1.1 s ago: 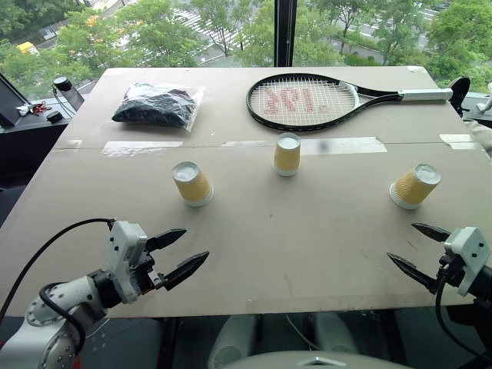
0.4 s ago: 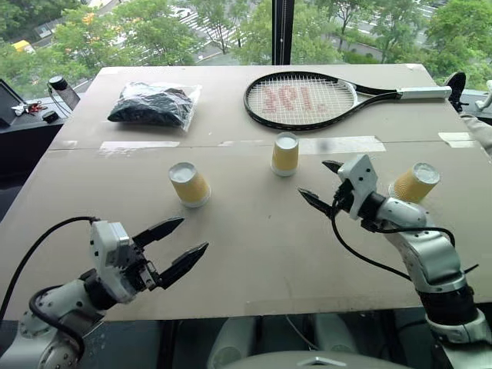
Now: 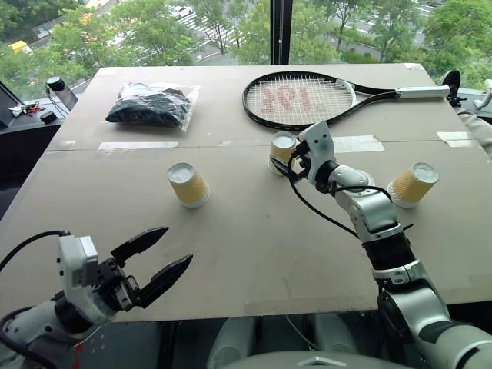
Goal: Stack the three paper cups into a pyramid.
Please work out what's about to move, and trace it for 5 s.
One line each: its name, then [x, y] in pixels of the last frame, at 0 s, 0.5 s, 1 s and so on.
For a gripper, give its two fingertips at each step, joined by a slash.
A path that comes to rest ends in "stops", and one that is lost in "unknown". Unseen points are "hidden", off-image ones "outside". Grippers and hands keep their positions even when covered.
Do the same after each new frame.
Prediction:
yellow paper cup: [282, 154] [287, 154] [296, 165] [299, 186] [293, 191] [288, 189] [288, 189] [291, 188] stops
yellow paper cup: [188, 185] [186, 187] [185, 187] [183, 188] [183, 188] [183, 188] [184, 187] [188, 185] [191, 185] [222, 184] [253, 182]
left gripper: [169, 228]/[193, 254] [160, 218]/[185, 246] [163, 204]/[187, 235] [175, 197]/[195, 228] [175, 195]/[195, 225] [173, 196]/[194, 225] [161, 192]/[186, 216] [145, 179]/[174, 191] [178, 176]/[198, 183] [210, 172]/[227, 183] [243, 168]/[256, 183]
right gripper: [271, 158]/[291, 141] [275, 155]/[291, 143] [285, 167]/[302, 151] [287, 187]/[306, 165] [281, 192]/[299, 171] [277, 191]/[295, 167] [281, 198]/[299, 166] [307, 218]/[321, 172] [318, 226]/[335, 181] [335, 236]/[355, 193] [351, 247]/[375, 205]

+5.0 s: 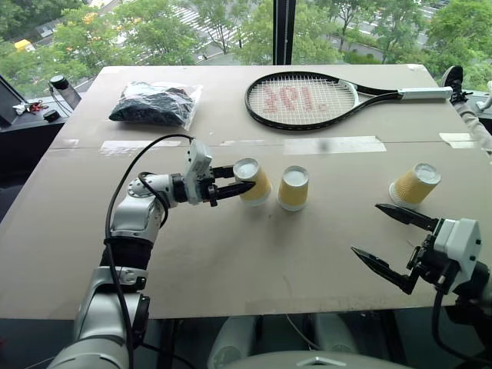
yellow paper cup: [253, 182] [254, 185] [255, 188] [256, 191] [260, 190] [258, 191] stops
yellow paper cup: [414, 186] [411, 185] [409, 184] [407, 183] [415, 185] [407, 181] [376, 166] [292, 143] [278, 157] [275, 161] [274, 161]
left gripper: [243, 168]/[256, 183] [241, 171]/[254, 188] [237, 175]/[249, 194] [232, 178]/[244, 201] [232, 198]/[240, 230] [239, 200]/[249, 236] [223, 201]/[235, 234] [178, 207]/[192, 236] [160, 203]/[175, 233] [158, 191]/[172, 221] [154, 192]/[166, 221]
right gripper: [351, 247]/[375, 205] [362, 246]/[389, 207] [370, 238]/[402, 202] [377, 230]/[414, 197] [409, 180]/[446, 169] [400, 168]/[425, 166] [368, 159]/[393, 149] [281, 141]/[303, 114] [267, 157]/[285, 129] [264, 163]/[280, 133] [268, 170]/[282, 132]

